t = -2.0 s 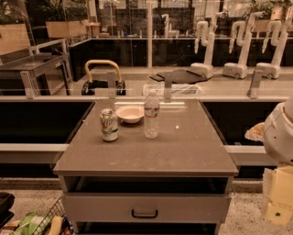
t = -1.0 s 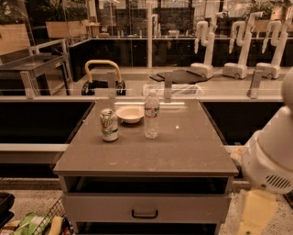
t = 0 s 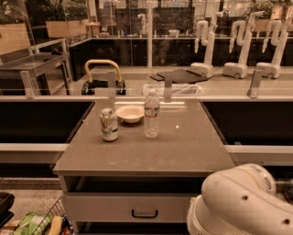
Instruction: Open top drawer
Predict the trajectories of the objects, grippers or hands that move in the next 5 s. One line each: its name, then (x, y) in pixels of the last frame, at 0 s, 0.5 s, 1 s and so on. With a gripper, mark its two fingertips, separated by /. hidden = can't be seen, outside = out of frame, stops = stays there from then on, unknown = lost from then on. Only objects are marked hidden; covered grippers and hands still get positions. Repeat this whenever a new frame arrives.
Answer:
gray drawer with black handle: (146, 200) (146, 200) (146, 200) (146, 200) (146, 200) (146, 201) (146, 204) (146, 208) (146, 210) (146, 211) (146, 213)
robot gripper: (192, 202)/(199, 233) (190, 202)/(194, 233) (188, 202)/(188, 233) (186, 197)/(188, 233) (185, 191)/(188, 233) (187, 189)/(189, 223) (193, 194)/(195, 207) (199, 200)/(203, 226) (202, 206)/(206, 233) (204, 212)/(208, 233) (206, 218)/(209, 233)

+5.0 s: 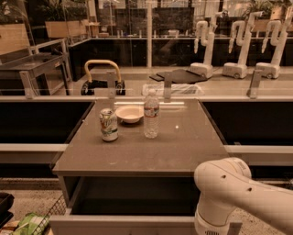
gray drawer with black handle: (146, 213) (146, 214) (146, 215) (146, 215) (146, 215) (146, 215) (146, 215) (146, 215) (146, 215) (145, 217) (145, 221)
robot gripper: (206, 218)/(209, 233) (206, 220)/(209, 233) (206, 222)/(209, 233) (206, 223)/(209, 233) (206, 223)/(209, 233) (206, 223)/(209, 233) (206, 214)/(210, 233) (209, 198)/(213, 233) (211, 203)/(214, 233) (211, 220)/(214, 233) outside

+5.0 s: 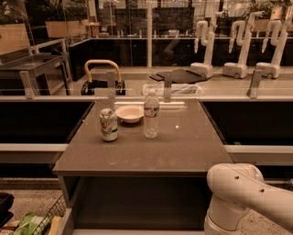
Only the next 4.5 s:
gray drawer with black handle: (145, 221) (145, 222) (145, 223) (145, 226) (145, 229) (145, 231) stops

